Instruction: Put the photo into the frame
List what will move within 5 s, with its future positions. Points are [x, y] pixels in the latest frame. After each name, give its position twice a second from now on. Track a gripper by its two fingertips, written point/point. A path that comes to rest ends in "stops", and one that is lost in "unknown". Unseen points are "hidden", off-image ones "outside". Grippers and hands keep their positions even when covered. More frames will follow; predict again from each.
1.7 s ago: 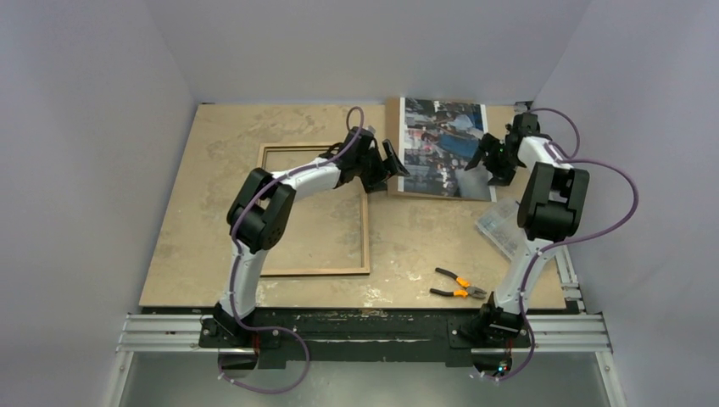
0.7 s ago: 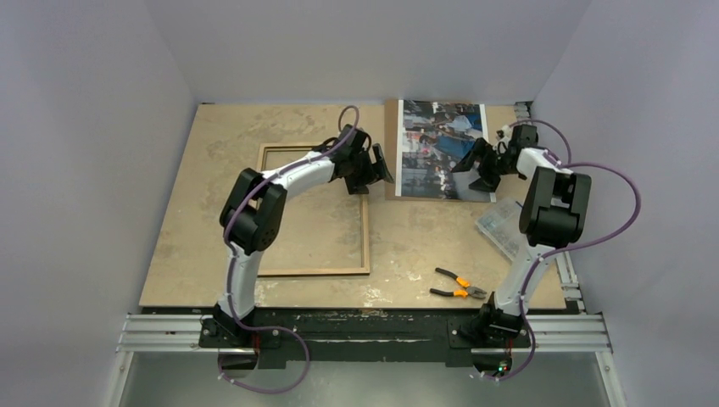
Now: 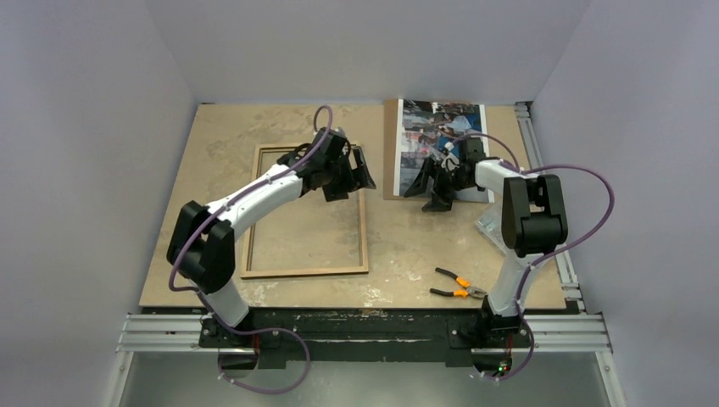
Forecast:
clear plastic sheet: [398, 177] [383, 187] [379, 193] [379, 195] [378, 193] [376, 190] [375, 196] stops
robot's left gripper: [349, 195]/[373, 186] [307, 206]/[334, 196] [314, 210]/[337, 198] [319, 211]/[339, 199] [314, 206]/[336, 194] [306, 184]/[330, 173] [305, 179]/[330, 168] [308, 187]/[332, 176] [319, 209]/[335, 202] [322, 212]/[336, 206] [324, 211]/[337, 206]
robot's right gripper: [406, 195]/[421, 208] [410, 204]/[426, 216] [412, 201]/[424, 216] [414, 199]/[421, 210] [419, 210]/[419, 210] [423, 195]/[423, 195] [415, 227]/[415, 227] [416, 238]/[431, 246] [427, 214]/[437, 225] [423, 200]/[429, 212] [419, 195]/[423, 205]

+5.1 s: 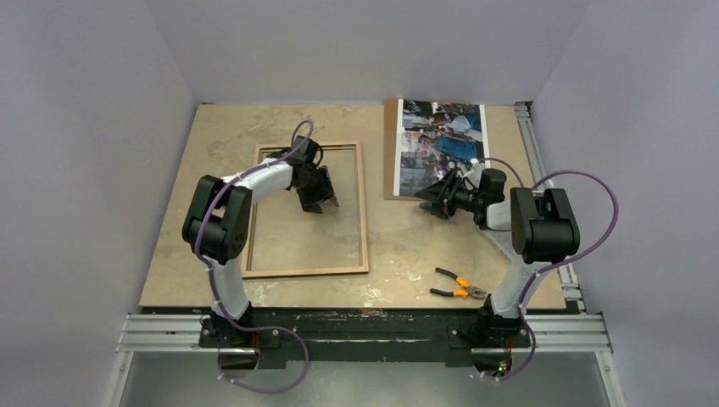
wooden picture frame: [307, 209] [307, 209] [307, 209] [307, 209] [308, 209] [312, 210] [324, 218] [335, 227] stops
clear plastic sheet: [380, 197] [381, 192] [385, 188] [393, 182] [409, 171] [417, 169] [433, 169] [448, 171] [439, 152] [410, 157] [400, 174]
robot's left gripper: [324, 211]/[337, 206] [324, 211]/[336, 206] [324, 211]/[335, 206] [325, 209]/[342, 202] [345, 210]/[362, 204] [364, 216]/[368, 214] [379, 226]/[383, 225] [387, 235]/[396, 233] [347, 190]/[363, 182] [270, 221]/[286, 214] [274, 235]/[284, 232]
robot's right gripper: [416, 195]/[419, 204] [413, 186]/[416, 191] [416, 185]/[417, 185] [427, 175]/[427, 175] [450, 163]/[450, 163] [458, 163]/[458, 163] [466, 161]/[466, 161] [471, 163]/[471, 163] [465, 156]/[465, 156] [425, 161]/[425, 161] [416, 168]/[416, 168]

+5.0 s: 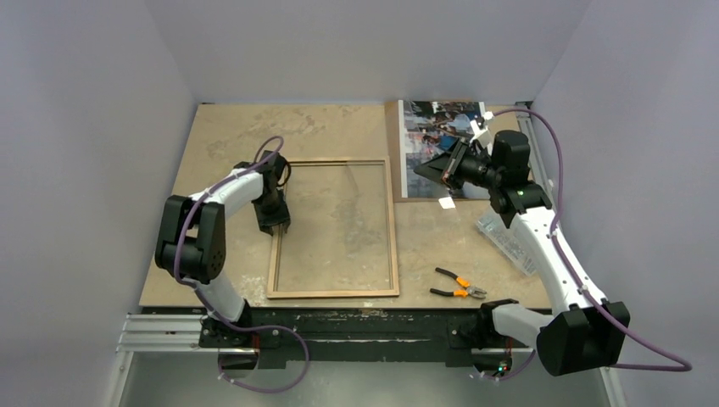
wooden picture frame: [336, 227] [343, 226] [349, 225] stops
clear plastic sheet: [399, 175] [388, 183] [378, 191] [368, 200] [360, 209] [357, 212] [356, 214] stops
robot's left gripper: [276, 235]/[285, 232] [297, 236]/[299, 236] [289, 233]/[304, 228] [290, 236]/[293, 235] stops
robot's right gripper: [416, 168]/[416, 168] [417, 169]/[417, 169] [413, 172]/[413, 172] [390, 179]/[390, 179] [382, 187]/[382, 187] [373, 193]/[373, 193] [373, 195]/[373, 195] [376, 203]/[376, 203] [370, 203]/[370, 203] [366, 203]/[366, 203] [365, 205]/[365, 205]

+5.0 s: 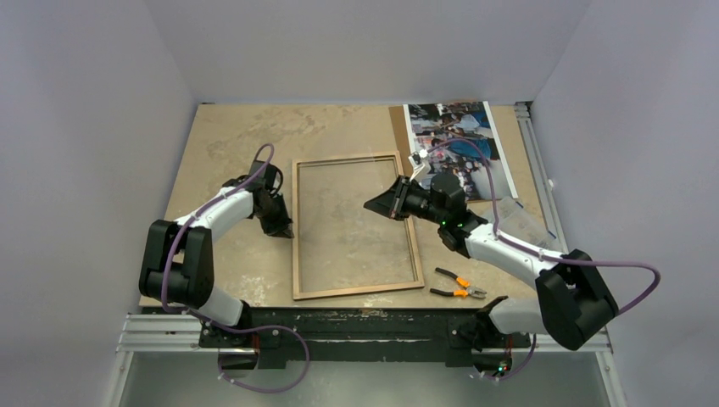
robot's right gripper: [365, 205]/[365, 205] [371, 214]/[371, 214] [375, 223]/[376, 224] [373, 230]/[381, 231] [368, 230]/[383, 232] [374, 234]/[395, 235] [375, 234]/[397, 235] [377, 236]/[400, 234] [380, 234]/[405, 232] [383, 232]/[410, 232] [398, 223]/[414, 227]

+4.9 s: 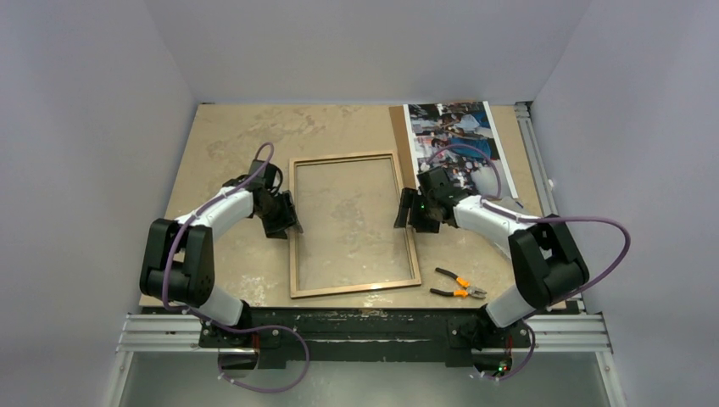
wooden picture frame: [351, 224] [350, 223] [342, 222] [327, 223] [321, 226] [320, 226] [314, 226] stops
clear plastic sheet: [351, 224] [350, 223] [342, 222] [327, 223] [321, 226] [320, 226] [314, 226] stops
robot's left gripper: [289, 237]/[301, 232] [285, 236]/[300, 230] [285, 233]/[299, 227] [261, 221]/[286, 213] [260, 210]/[285, 200] [260, 230]/[281, 221] [273, 223]/[291, 213] [274, 215]/[294, 204] [292, 210]/[309, 198] [314, 231]/[331, 227] [319, 280]/[319, 280]
robot's right gripper: [396, 224]/[414, 228] [404, 220]/[406, 221] [395, 222]/[398, 222] [380, 222]/[383, 223] [368, 227]/[378, 228] [368, 231]/[380, 233] [363, 231]/[374, 234] [362, 222]/[377, 226] [400, 201]/[420, 207] [406, 206]/[428, 210] [407, 217]/[428, 221]

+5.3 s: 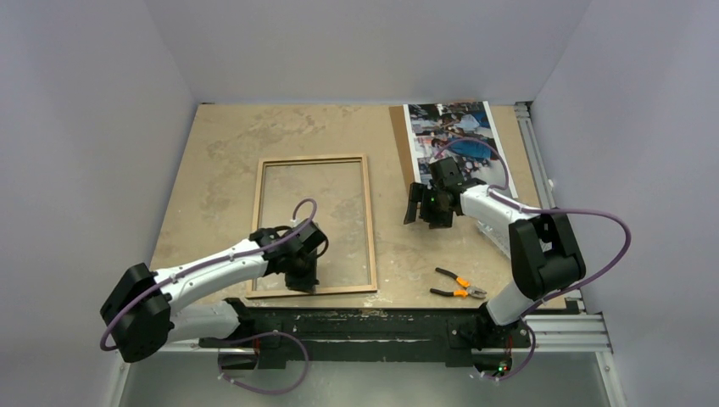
robot's left gripper: [315, 291]/[315, 291] [314, 289]/[314, 289] [313, 286]/[313, 286] [313, 286]/[313, 286] [313, 286]/[313, 286] [313, 286]/[313, 286] [313, 285]/[313, 285] [312, 276]/[312, 276] [311, 264]/[311, 264] [328, 266]/[329, 266] [348, 276]/[348, 276]
robot's right gripper: [406, 221]/[427, 225] [403, 222]/[424, 226] [375, 249]/[392, 251] [373, 263]/[375, 263] stops

